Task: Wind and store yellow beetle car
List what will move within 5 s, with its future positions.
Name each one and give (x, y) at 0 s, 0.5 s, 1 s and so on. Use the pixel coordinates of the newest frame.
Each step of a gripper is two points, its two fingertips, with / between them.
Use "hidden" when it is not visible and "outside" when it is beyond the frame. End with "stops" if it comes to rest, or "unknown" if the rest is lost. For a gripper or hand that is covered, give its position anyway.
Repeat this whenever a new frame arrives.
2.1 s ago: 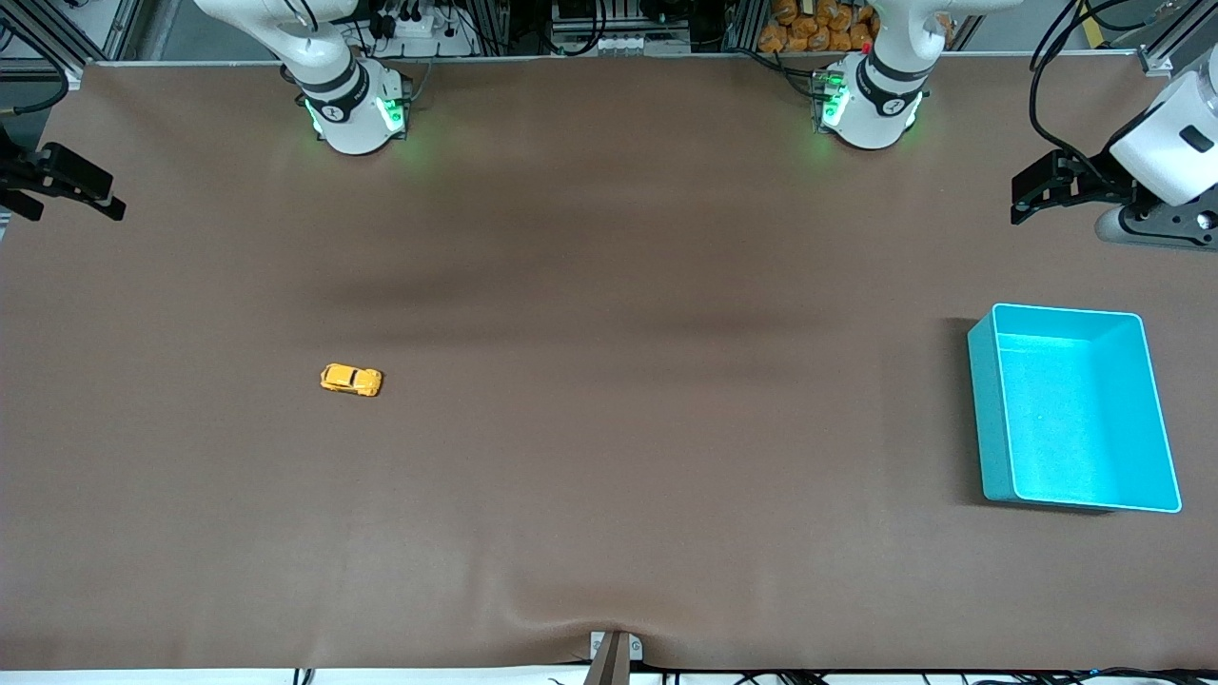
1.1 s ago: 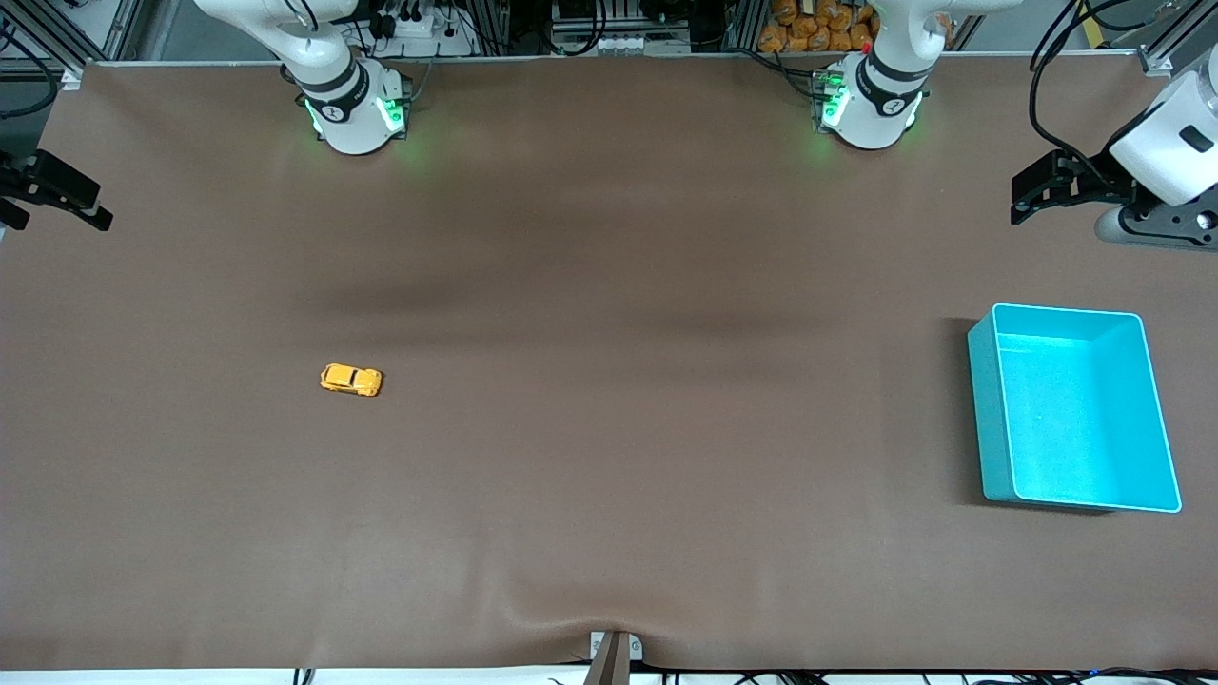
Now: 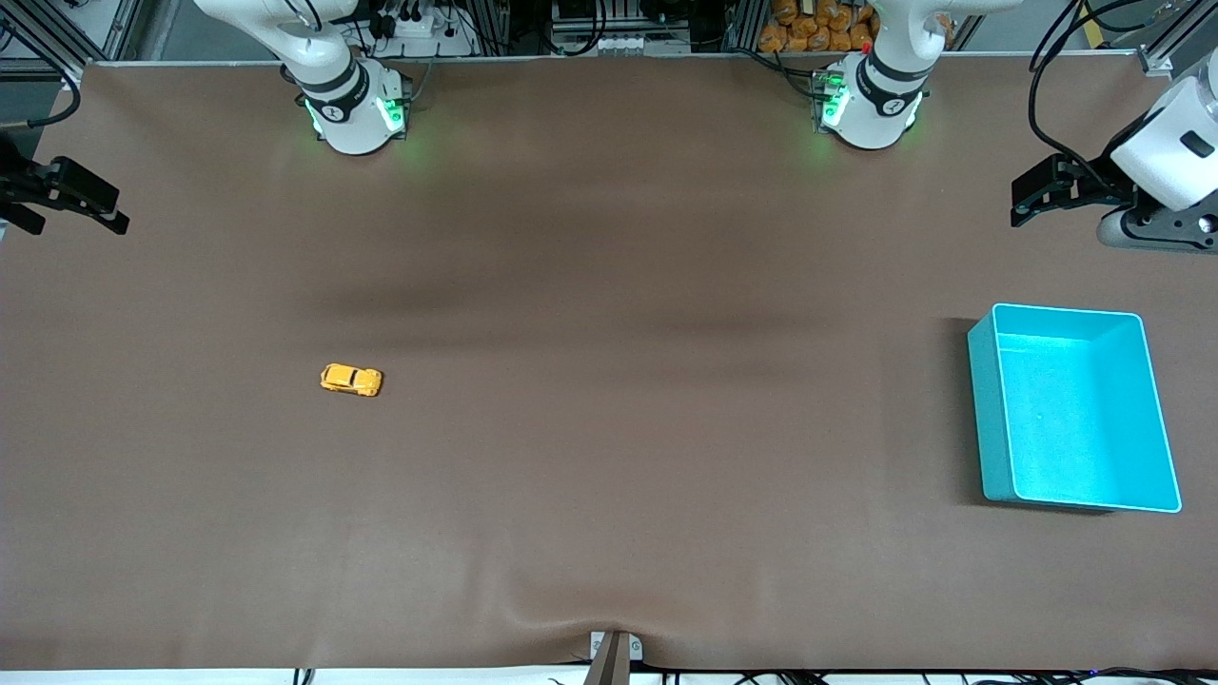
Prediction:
robot's right gripper: (45, 228)/(123, 228) (49, 229)/(127, 228) (107, 235)/(183, 228) (175, 251)/(247, 232) (245, 313)/(299, 275) (298, 367)/(320, 316) (320, 386)/(332, 337) (333, 396)/(340, 350) (334, 393)/(341, 355) (345, 388)/(348, 365) (342, 393)/(344, 371)

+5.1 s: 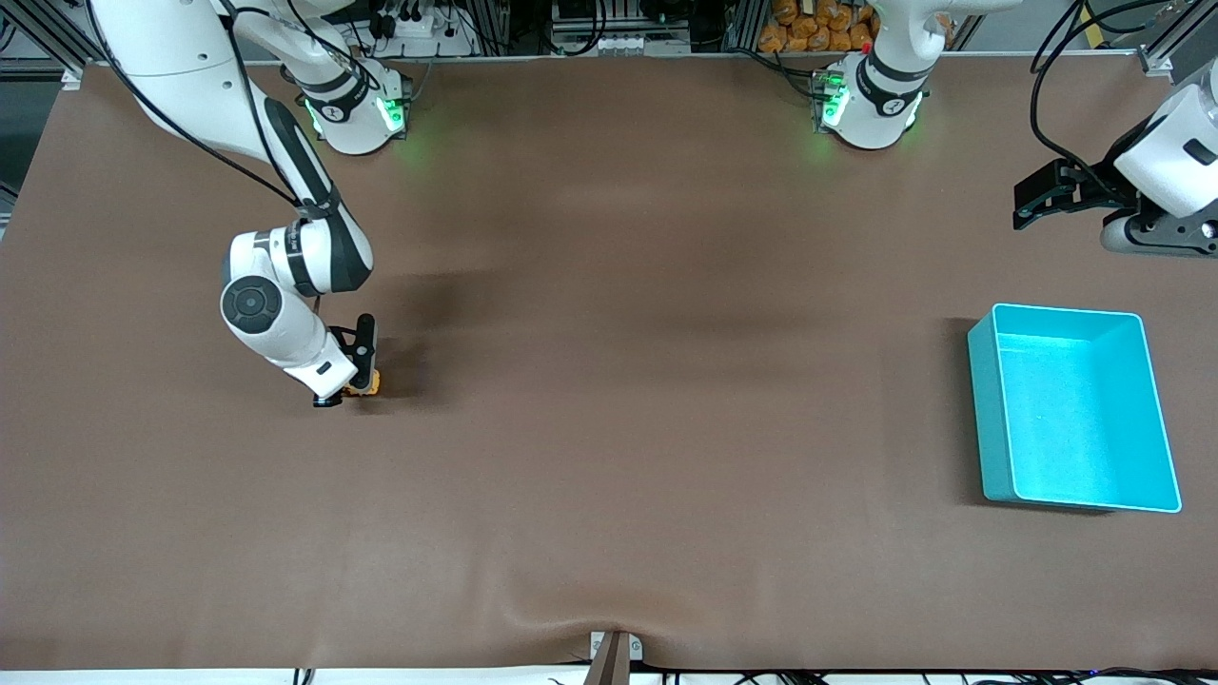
yellow beetle toy car: (352, 381) (342, 383) (313, 384) (287, 384) (265, 384) (334, 388) (457, 395) (579, 402) (756, 402) (940, 395) (934, 392)
robot's left gripper: (1019, 222)/(1101, 228) (1019, 223)/(1100, 229) (1019, 223)/(1100, 229) (1020, 224)/(1101, 230) (1031, 226)/(1112, 229) (1030, 226)/(1111, 229) (1029, 226)/(1111, 230) (1029, 226)/(1111, 230) (1023, 229)/(1103, 231) (1000, 258)/(1072, 244) (996, 310)/(1046, 273)
robot's right gripper: (341, 393)/(343, 371) (333, 394)/(335, 372) (301, 396)/(305, 373) (276, 396)/(280, 374) (252, 396)/(257, 373) (244, 395)/(249, 373) (239, 404)/(249, 363) (237, 406)/(248, 359) (238, 402)/(250, 355) (238, 402)/(250, 355) (241, 390)/(254, 343)

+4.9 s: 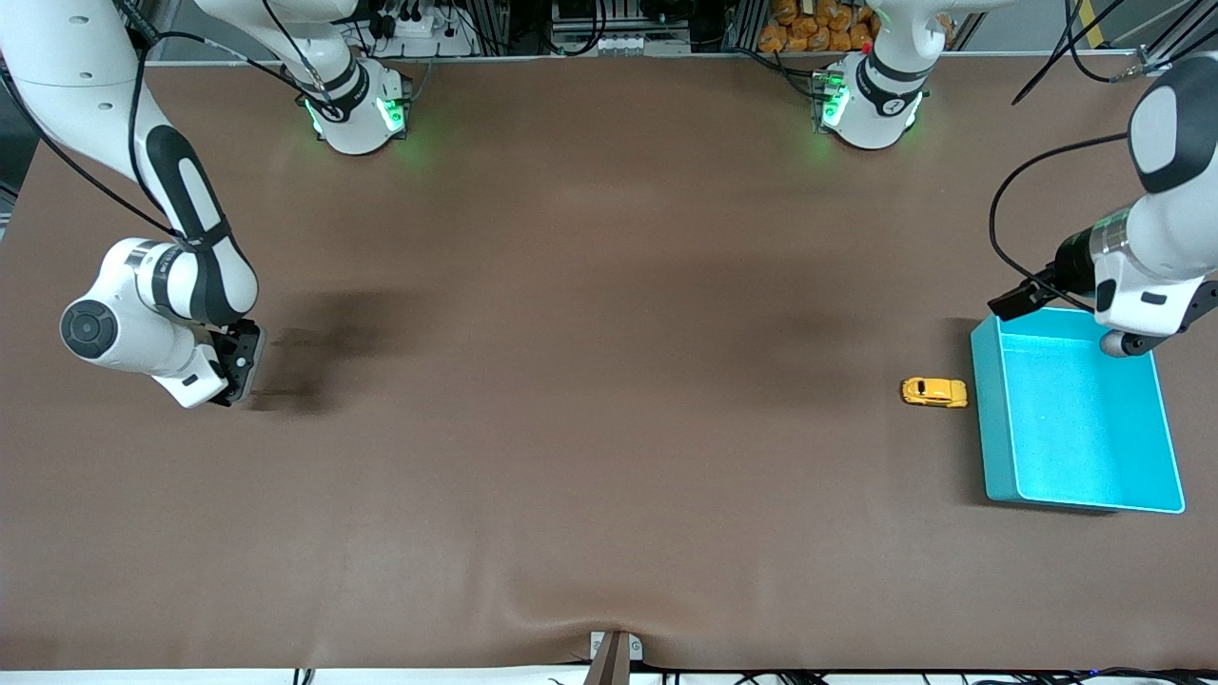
yellow beetle toy car: (934, 392) (934, 392) (934, 392) (934, 392) (934, 392) (934, 392) (934, 392) (937, 390) (953, 404) (982, 414) (1025, 411)
robot's left gripper: (995, 306)/(1048, 272) (990, 337)/(1029, 293) (977, 360)/(1004, 312) (968, 384)/(981, 332) (957, 402)/(957, 350) (946, 411)/(943, 361) (936, 407)/(933, 360) (937, 404)/(934, 375) (958, 423)/(954, 399) (991, 432)/(990, 406) (1030, 433)/(1034, 408)
robot's right gripper: (239, 394)/(253, 347) (191, 402)/(206, 352) (189, 408)/(203, 358) (188, 409)/(202, 359) (184, 412)/(199, 362) (172, 421)/(188, 370) (146, 421)/(161, 366) (124, 415)/(145, 358) (118, 402)/(160, 348) (126, 356)/(187, 313) (45, 250)/(129, 226)

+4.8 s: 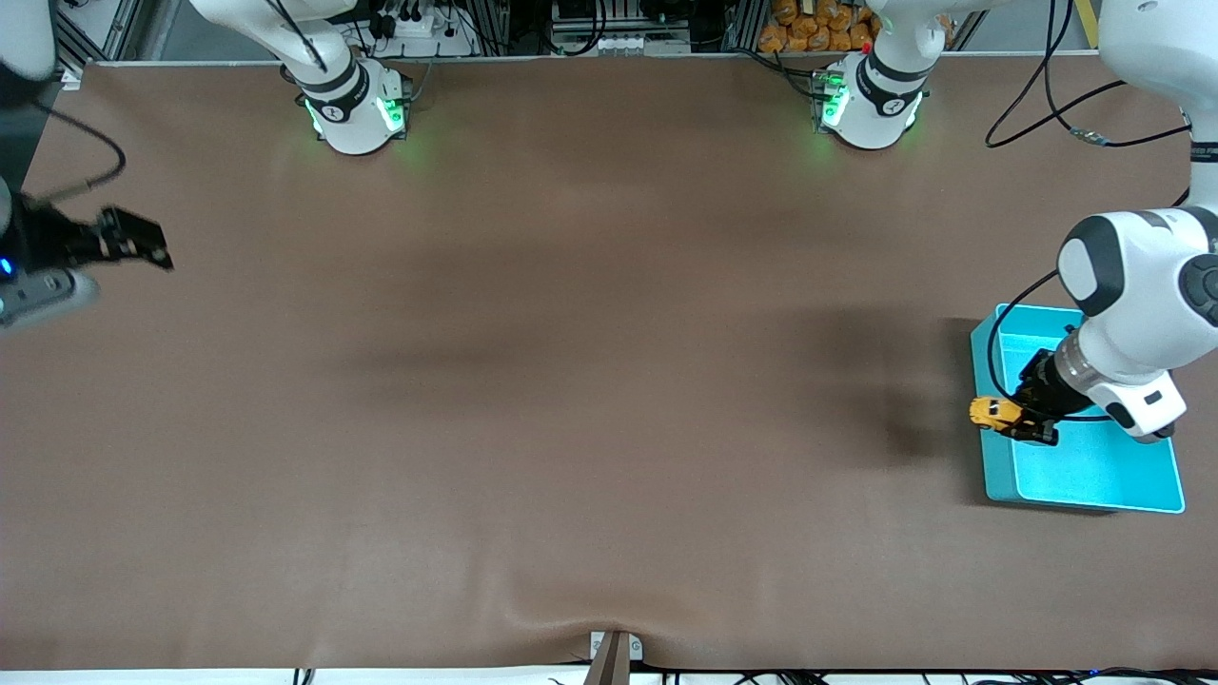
yellow beetle toy car: (999, 415) (1053, 408) (1078, 400) (1102, 391) (1088, 381) (1068, 389) (1063, 390) stops
robot's left gripper: (1007, 433)/(1009, 408) (1056, 427)/(1064, 403) (1090, 413)/(1106, 395) (1088, 398)/(1111, 388) (1074, 382)/(1099, 379) (1051, 391)/(1076, 389) (1043, 395)/(1066, 393) (1043, 394)/(1067, 393) (1043, 402)/(1095, 402) (1093, 391)/(1155, 392) (1079, 366)/(1144, 365)
robot's right gripper: (90, 295)/(167, 264) (25, 244)/(107, 225) outside/(41, 228) (3, 232)/(83, 234) outside/(77, 236) (2, 204)/(88, 212) outside/(79, 217) (9, 210)/(94, 217) stops

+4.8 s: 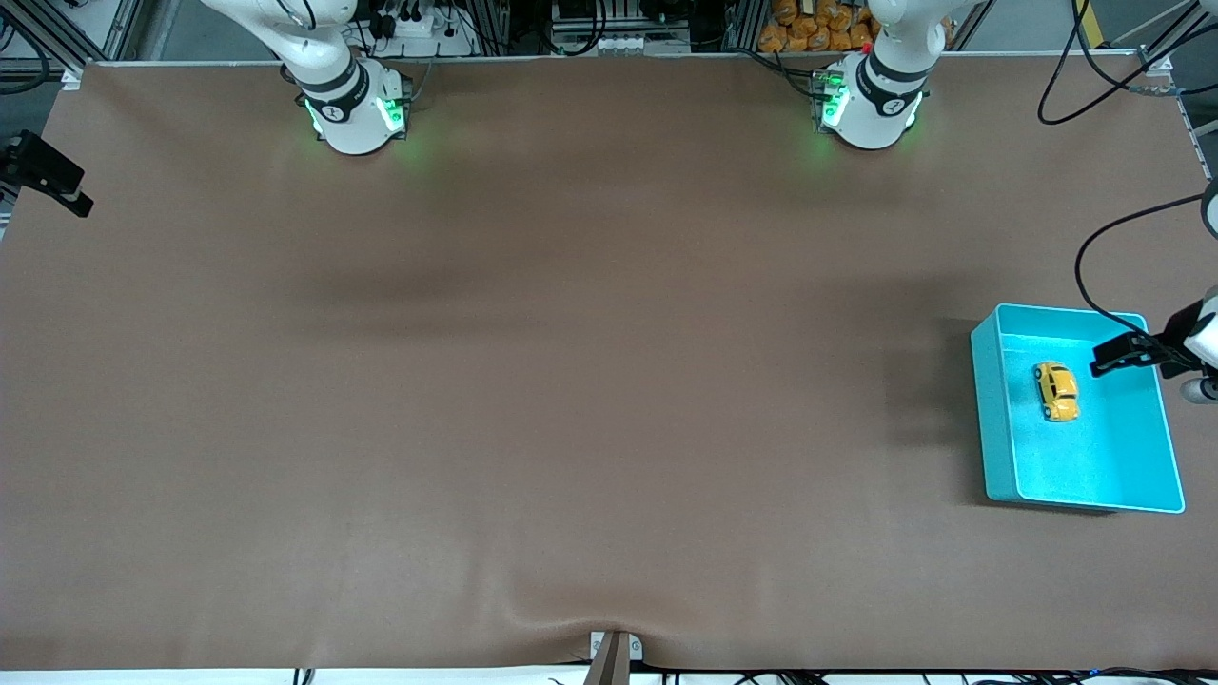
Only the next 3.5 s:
robot's left gripper: (1095, 373)/(1159, 373) (1034, 347)/(1100, 342) (1009, 274)/(1082, 272) (1021, 221)/(1098, 220) (1032, 203)/(1113, 206) (1044, 205)/(1128, 211) (1049, 204)/(1134, 214) (1051, 208)/(1137, 218)
robot's right gripper: (2, 203)/(87, 210) (5, 202)/(90, 209) (6, 201)/(90, 207) (5, 200)/(90, 207) outside/(78, 200) (5, 183)/(89, 188) (42, 180)/(122, 180) (46, 185)/(126, 182)

